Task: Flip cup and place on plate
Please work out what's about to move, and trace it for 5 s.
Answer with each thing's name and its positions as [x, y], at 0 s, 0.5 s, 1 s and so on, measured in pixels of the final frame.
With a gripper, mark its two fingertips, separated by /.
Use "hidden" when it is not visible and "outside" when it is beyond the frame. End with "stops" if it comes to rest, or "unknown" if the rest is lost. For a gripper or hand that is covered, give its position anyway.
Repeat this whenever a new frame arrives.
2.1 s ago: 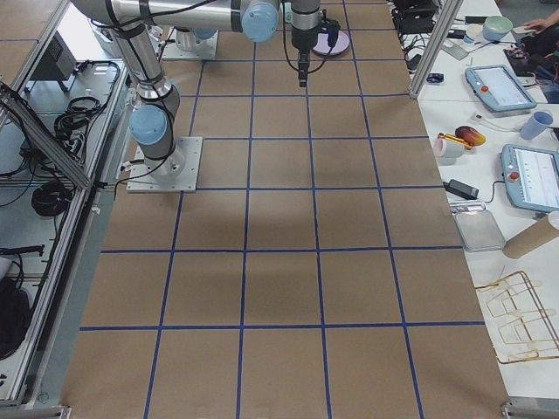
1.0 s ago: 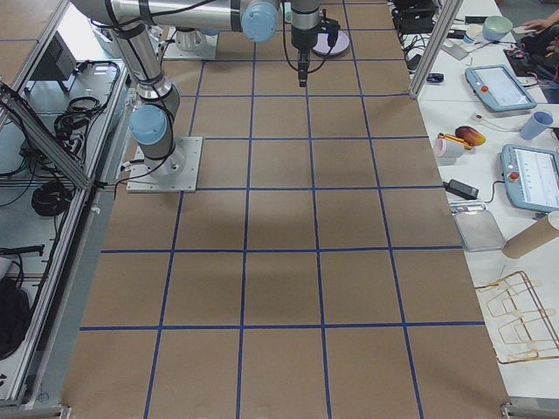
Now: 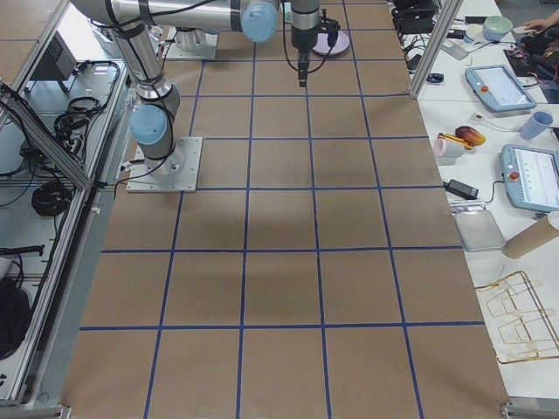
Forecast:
robot's left gripper: outside outside [281, 4]/outside [280, 7]/outside [280, 9]/outside [281, 11]/outside [282, 13]/[281, 2] [283, 14]/[282, 3] [283, 14]/[282, 3] [283, 14]/[283, 7] [284, 11]/[283, 10]

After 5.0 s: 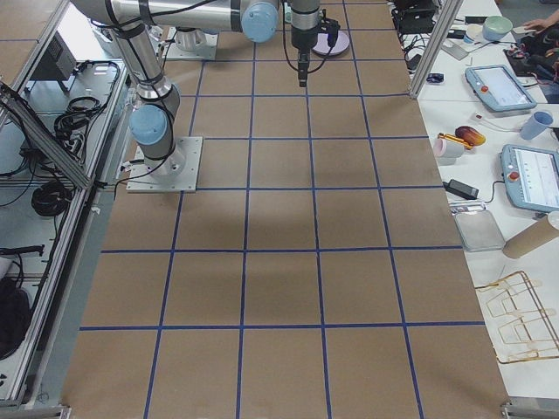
pale mint cup: [291, 15] [291, 15] [291, 13] [292, 10] [293, 8] hidden hidden hidden hidden hidden [335, 6]
robot's left gripper: [284, 11]/[283, 10] [285, 9]/[285, 7] [285, 8]/[285, 7] [285, 8]/[285, 7] [286, 4]/[286, 3] outside outside outside [315, 3]/[315, 3] [320, 17]/[321, 17] [322, 21]/[323, 22]

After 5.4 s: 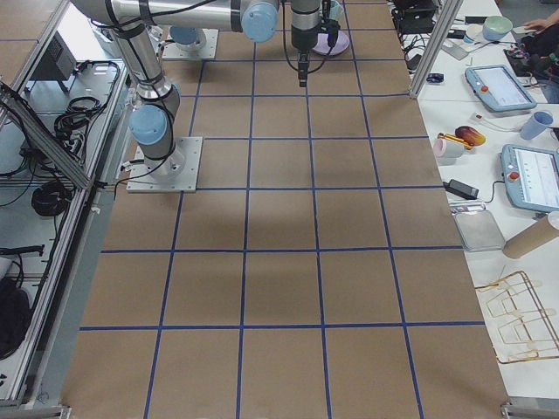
pale mint cup: [335, 10] [334, 16] [334, 21] [333, 26] [329, 31] [325, 36] stops
robot's left gripper: [321, 24]/[321, 25] [323, 30]/[323, 31] [323, 37]/[323, 38] [322, 38]/[322, 39] [320, 41]/[320, 42] [319, 42]/[319, 44] [320, 38]/[318, 46] [321, 30]/[318, 42] [322, 14]/[320, 25] outside/[315, 7] outside

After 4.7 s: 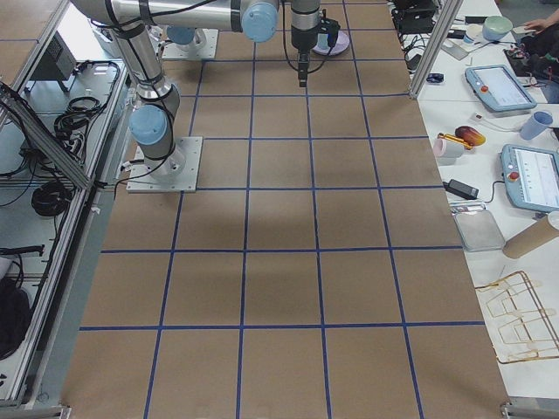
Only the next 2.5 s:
robot's left gripper: outside/[313, 1] outside outside stops

